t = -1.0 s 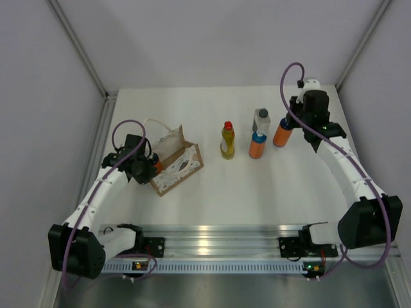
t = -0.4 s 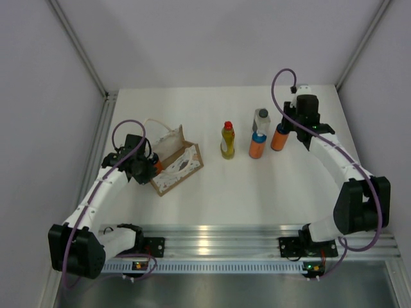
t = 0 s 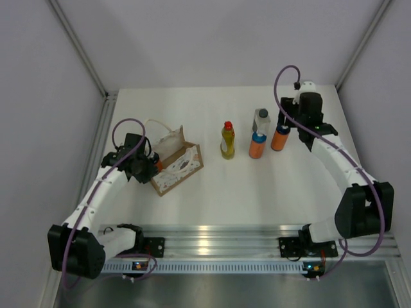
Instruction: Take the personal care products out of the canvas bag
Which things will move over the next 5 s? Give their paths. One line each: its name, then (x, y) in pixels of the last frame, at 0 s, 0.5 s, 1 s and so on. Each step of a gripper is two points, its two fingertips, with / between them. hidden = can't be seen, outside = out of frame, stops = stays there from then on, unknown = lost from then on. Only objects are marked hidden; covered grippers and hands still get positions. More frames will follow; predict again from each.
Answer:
orange pump bottle with navy top: (157, 165) (156, 166) (155, 164) (155, 164) (155, 164) (156, 165) (157, 165) (157, 164) (157, 164) (158, 160) (161, 147)
robot's left gripper: (153, 178)/(157, 175) (147, 173)/(159, 162) (135, 165)/(142, 159) (123, 168)/(133, 158) (117, 171)/(126, 160) (119, 173)/(129, 161) (120, 173)/(130, 162) (120, 173)/(130, 162) (120, 173)/(130, 162) (121, 174)/(131, 163) (123, 176)/(134, 165)
robot's right gripper: (280, 115)/(297, 115) (224, 104)/(239, 98) (169, 133)/(180, 124) (148, 147)/(159, 138) (143, 154)/(154, 146) (148, 153)/(153, 149) (148, 153)/(153, 149) (149, 155)/(153, 152) (149, 155)/(152, 152) (151, 152)/(154, 150) (151, 137)/(154, 134)

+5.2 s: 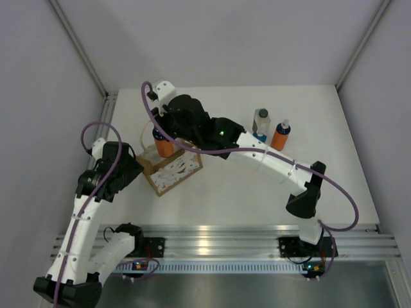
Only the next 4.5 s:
orange pump bottle with navy top: (162, 141) (191, 137) (227, 147) (249, 154) stops
robot's left gripper: (127, 178)/(138, 167) (129, 178)/(140, 168) (130, 179)/(141, 168) (131, 179)/(142, 168) (131, 178)/(142, 168) (123, 173)/(141, 159) (103, 159)/(127, 145) (90, 172)/(117, 160) (86, 183)/(114, 171) (86, 186)/(113, 174)
robot's right gripper: (156, 125)/(159, 122) (187, 110)/(191, 108) (229, 130)/(233, 128) (257, 138)/(261, 138) (252, 142)/(255, 142) (242, 140)/(259, 137) (256, 130)/(281, 128) (291, 151)/(320, 152) (317, 165)/(349, 168) (326, 169)/(358, 172)

